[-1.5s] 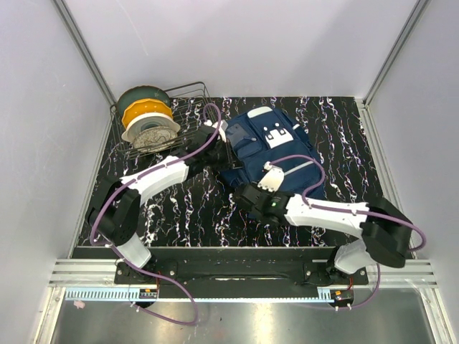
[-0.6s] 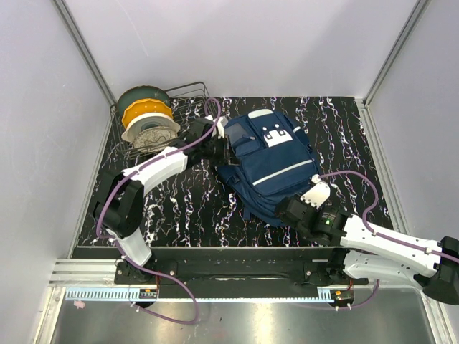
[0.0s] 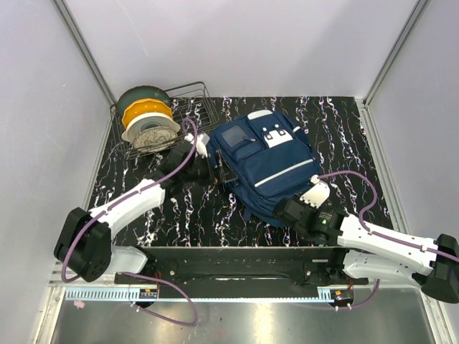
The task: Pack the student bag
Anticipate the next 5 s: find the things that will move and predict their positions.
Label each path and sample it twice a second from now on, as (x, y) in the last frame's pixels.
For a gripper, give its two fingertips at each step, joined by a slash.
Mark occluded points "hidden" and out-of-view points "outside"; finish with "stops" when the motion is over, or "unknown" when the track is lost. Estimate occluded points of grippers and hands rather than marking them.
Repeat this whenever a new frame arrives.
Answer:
robot's left gripper: (220, 180)/(236, 177) (241, 190)/(255, 184) (244, 189)/(249, 186) (247, 185)/(249, 184) (248, 186)/(253, 184) (254, 184)/(254, 184) (239, 176)/(239, 176) (236, 171)/(236, 171) stops
robot's right gripper: (287, 211)/(287, 211) (285, 211)/(285, 211) (283, 211)/(283, 211) (285, 209)/(285, 209) (286, 209)/(286, 209) (288, 208)/(288, 208) (301, 211)/(301, 211) (275, 206)/(286, 210) (246, 206)/(259, 209) (249, 210)/(259, 212) (257, 210)/(257, 210)

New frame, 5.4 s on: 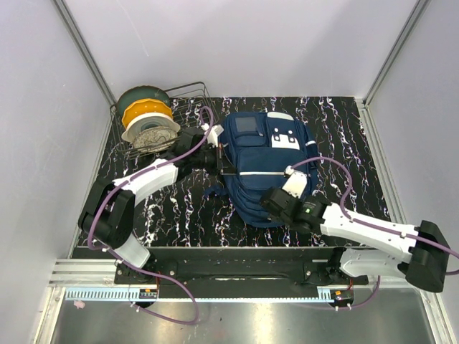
robot's left gripper: (236, 172)/(236, 172) (227, 169)/(233, 168) (216, 184)/(229, 182) (231, 200)/(245, 198) (234, 199)/(249, 196) (237, 199)/(242, 198) (239, 195)/(239, 195) (229, 185)/(229, 185) (224, 183)/(224, 183) (217, 180)/(228, 178) (208, 183)/(225, 180)
robot's right gripper: (273, 210)/(273, 210) (290, 209)/(290, 209) (284, 210)/(284, 210) (283, 210)/(283, 210) (281, 209)/(281, 209) (281, 209)/(281, 209) (284, 207)/(284, 207) (286, 205)/(286, 205) stops

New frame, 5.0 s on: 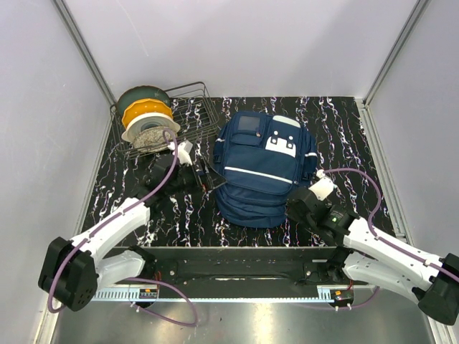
navy blue backpack: (262, 168) (262, 168) (262, 168) (263, 166) (262, 164) (253, 165) stops
robot's left gripper: (209, 184)/(225, 180) (221, 199)/(239, 196) (235, 203)/(251, 198) (235, 199)/(242, 197) (231, 184)/(231, 184) (207, 176)/(207, 176) (207, 177)/(207, 177) stops
robot's right gripper: (288, 205)/(288, 205) (287, 205)/(287, 205) (278, 206)/(278, 206) (275, 209)/(275, 209) (279, 204)/(279, 204) (300, 195)/(300, 195) (271, 195)/(278, 197) (256, 208)/(265, 209) (255, 205)/(261, 205) stops

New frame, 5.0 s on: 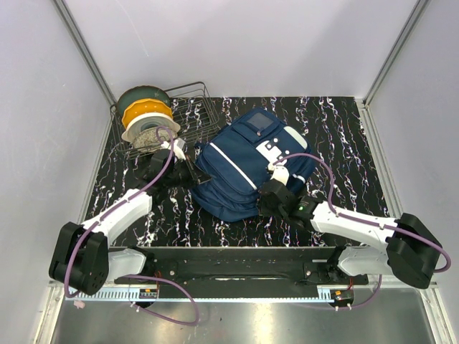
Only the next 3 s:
navy blue backpack: (252, 166) (253, 166) (253, 166) (257, 168) (263, 170) (267, 172) (267, 172)
robot's left gripper: (210, 178)/(210, 178) (211, 177)/(211, 177) (210, 176)/(210, 176) (210, 177)/(210, 177) (235, 193)/(235, 193) (225, 190)/(240, 190) (180, 169)/(202, 165)
robot's right gripper: (259, 204)/(259, 204) (274, 196)/(274, 196) (282, 189)/(282, 189) (284, 186)/(284, 186) (303, 178)/(303, 178) (308, 174)/(324, 184) (329, 167)/(350, 182)

